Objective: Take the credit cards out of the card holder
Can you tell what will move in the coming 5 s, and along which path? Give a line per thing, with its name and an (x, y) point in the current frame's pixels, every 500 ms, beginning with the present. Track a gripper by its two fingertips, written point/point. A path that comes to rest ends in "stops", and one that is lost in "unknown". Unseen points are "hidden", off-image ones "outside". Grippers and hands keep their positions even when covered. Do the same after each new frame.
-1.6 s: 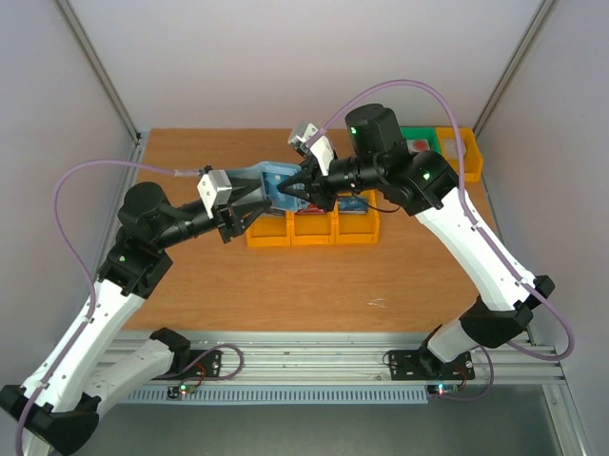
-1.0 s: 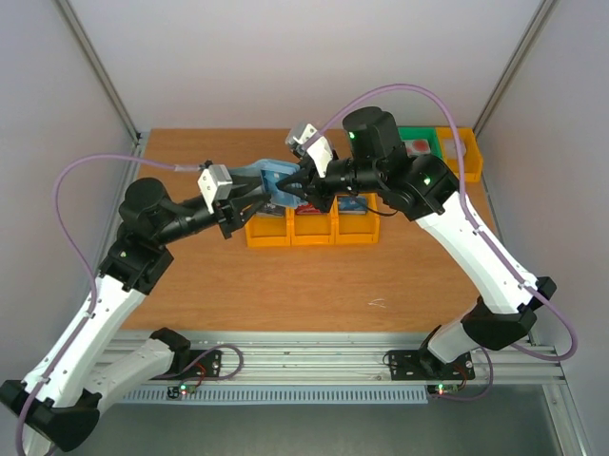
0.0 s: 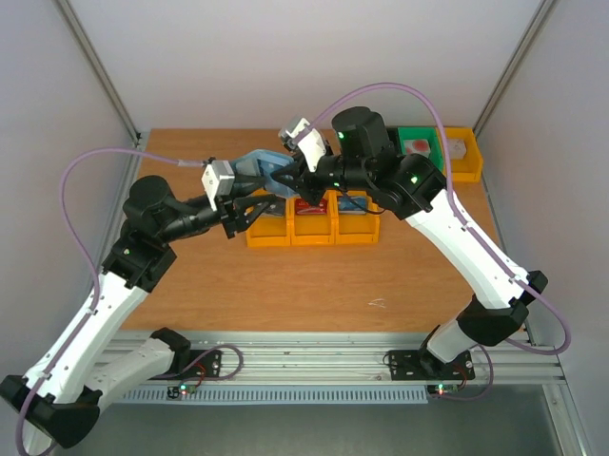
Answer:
blue card holder: (262, 174) (261, 176) (261, 179) (264, 187) (271, 206) (276, 216) (277, 217) (273, 208) (267, 195) (268, 202) (276, 213)
blue VIP credit card: (274, 179) (274, 180) (275, 186) (278, 193) (284, 211) (287, 221) (288, 221) (284, 212) (279, 200) (280, 207) (283, 221)
robot's left gripper: (265, 181)/(274, 197) (260, 174)/(271, 190) (259, 176)/(269, 192) (266, 180)/(272, 190) (269, 191)/(269, 191) (271, 227)/(271, 227) (273, 225)/(273, 225) (272, 209)/(275, 215) (267, 196)/(267, 196) (264, 203)/(264, 203) (263, 201)/(263, 201)
robot's right gripper: (272, 178)/(274, 173) (272, 181)/(273, 176) (274, 187)/(275, 182) (276, 188)/(277, 183) (281, 198)/(282, 193) (286, 234)/(287, 229) (289, 227)/(289, 223) (285, 213)/(286, 209) (276, 200)/(277, 196) (277, 208)/(278, 200) (289, 215)/(289, 210)

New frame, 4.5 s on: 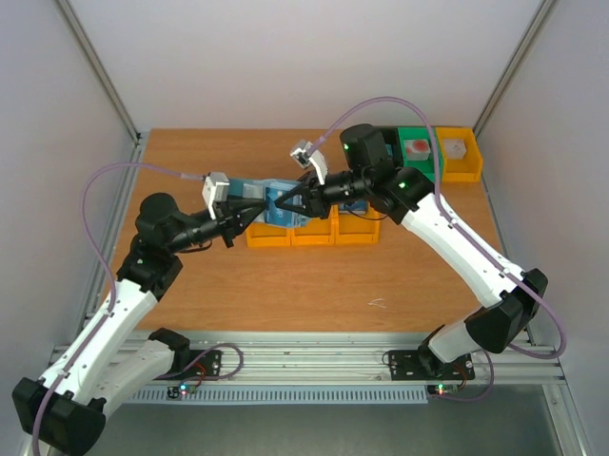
blue card holder: (267, 201) (276, 213) (278, 218) (277, 216) (276, 216) (276, 219) (275, 220) (275, 222) (275, 225) (277, 226) (275, 218)
blue VIP credit card: (280, 206) (283, 220) (285, 224) (284, 220) (283, 222) (284, 224) (284, 225) (284, 227) (284, 229) (284, 232) (282, 224)
robot's left gripper: (264, 202)/(264, 202) (263, 202)/(263, 202) (267, 210)/(267, 210) (271, 213)/(274, 220) (266, 210)/(270, 219) (272, 220)/(272, 220) (270, 220)/(270, 220) (269, 221)/(269, 221) (269, 223)/(269, 223) (270, 226)/(270, 226) (268, 219)/(268, 219)
robot's right gripper: (276, 207)/(277, 200) (288, 216)/(289, 208) (292, 212)/(293, 210) (289, 209)/(290, 207) (289, 211)/(289, 208) (290, 211)/(290, 208) (289, 220)/(289, 211) (291, 226)/(291, 214) (295, 223)/(295, 219) (297, 226)/(297, 222) (299, 222)/(299, 212)

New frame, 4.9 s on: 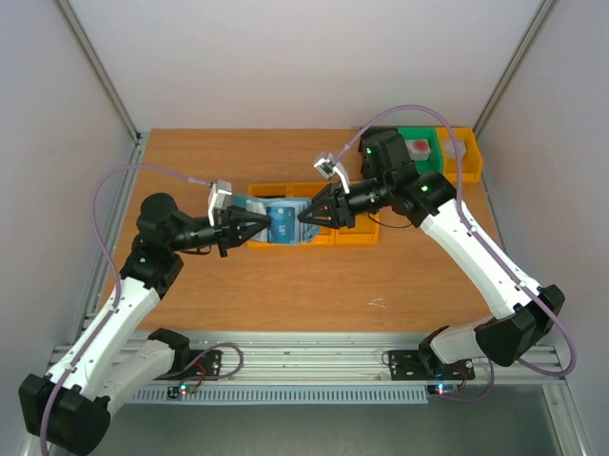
blue card holder: (275, 219) (273, 218) (275, 221) (276, 221) (278, 217) (285, 216) (307, 210) (305, 266) (305, 290) stops
blue VIP credit card: (282, 224) (281, 222) (281, 225) (283, 226) (284, 222) (282, 221) (273, 212) (265, 201) (263, 194) (267, 198) (271, 205)
robot's left gripper: (268, 219)/(268, 219) (268, 217)/(268, 217) (268, 220)/(268, 220) (269, 223)/(269, 223) (270, 216)/(270, 217) (268, 220)/(268, 220) (260, 213)/(260, 213) (250, 204)/(250, 204) (248, 198)/(248, 198) (253, 201)/(253, 201) (255, 203)/(255, 203)
robot's right gripper: (300, 222)/(299, 213) (297, 216)/(297, 213) (298, 218)/(298, 215) (301, 220)/(301, 217) (301, 215)/(301, 212) (307, 214)/(307, 212) (328, 208)/(329, 206) (317, 257)/(317, 256) (318, 275)/(337, 267) (293, 227)/(298, 191) (279, 211)/(279, 211)

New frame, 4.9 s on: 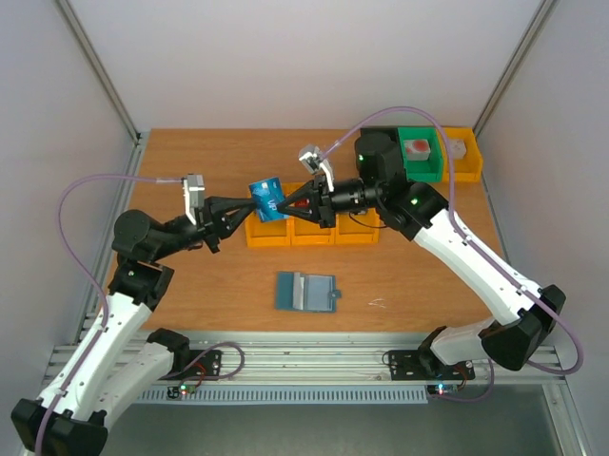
blue VIP credit card: (268, 199) (286, 243) hidden hidden (246, 154) (239, 139) (236, 137) (235, 140) hidden hidden hidden
robot's left gripper: (255, 203)/(255, 203) (253, 223)/(260, 252) (263, 262)/(263, 265) (266, 258)/(266, 258) (238, 177)/(238, 177) (221, 150)/(221, 150) (220, 152)/(220, 152) (221, 154)/(221, 154) (216, 157)/(222, 156) (198, 194)/(217, 181) (193, 229)/(215, 214)
robot's right gripper: (278, 210)/(278, 210) (298, 249)/(298, 249) (291, 262)/(291, 262) (292, 264)/(291, 260) (287, 215)/(281, 188) (234, 166)/(231, 158) (238, 152)/(236, 147) (236, 145)/(236, 144) (243, 130)/(243, 130) (325, 150)/(325, 150) (354, 190)/(354, 190)

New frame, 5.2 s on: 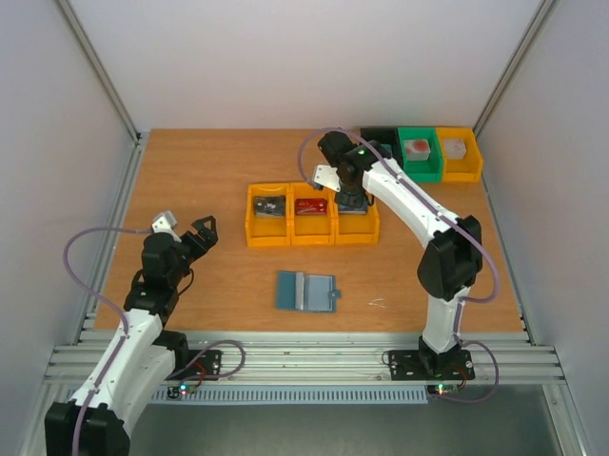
robot's left gripper: (189, 234)/(213, 218) (185, 240)/(208, 222) (185, 245)/(208, 226) (185, 245)/(208, 226) (185, 245)/(208, 226) (185, 245)/(208, 226) (185, 245)/(208, 226) (186, 247)/(209, 228) (186, 247)/(209, 228) (185, 247)/(209, 228) (204, 228)/(230, 223)
robot's right gripper: (351, 193)/(351, 193) (353, 192)/(353, 192) (352, 195)/(352, 195) (354, 205)/(350, 192) (356, 208)/(350, 186) (352, 200)/(355, 177) (358, 203)/(362, 201) (353, 219)/(354, 219) (354, 211)/(355, 210) (355, 207)/(356, 206) (344, 203)/(350, 200)

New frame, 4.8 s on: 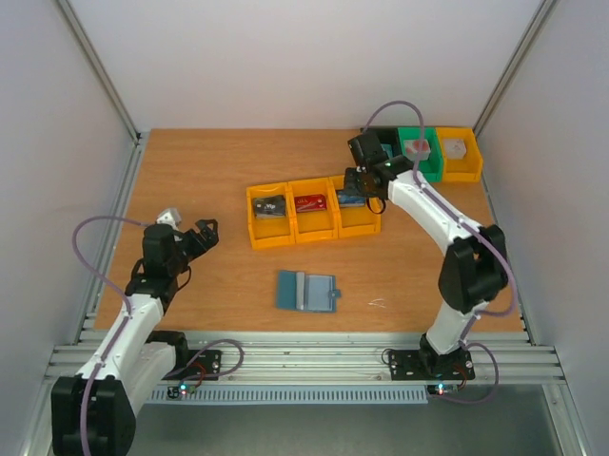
blue card holder: (306, 292) (306, 292) (305, 292) (303, 291) (295, 268) (281, 223) (275, 202) (275, 200) (276, 200) (275, 198) (270, 195)
robot's left gripper: (190, 236)/(216, 222) (252, 245)/(275, 259) (272, 280)/(295, 291) (287, 287)/(305, 296) (291, 266)/(292, 266) (256, 203)/(257, 204) (263, 206)/(264, 207) stops
robot's right gripper: (354, 187)/(357, 186) (322, 276)/(330, 270) (322, 295)/(330, 292) (317, 297)/(322, 296) (318, 269)/(329, 257) (315, 225)/(325, 181) (310, 209)/(319, 175) (309, 211)/(314, 182) (309, 233)/(312, 195) (307, 218)/(309, 202) (294, 210)/(295, 204)

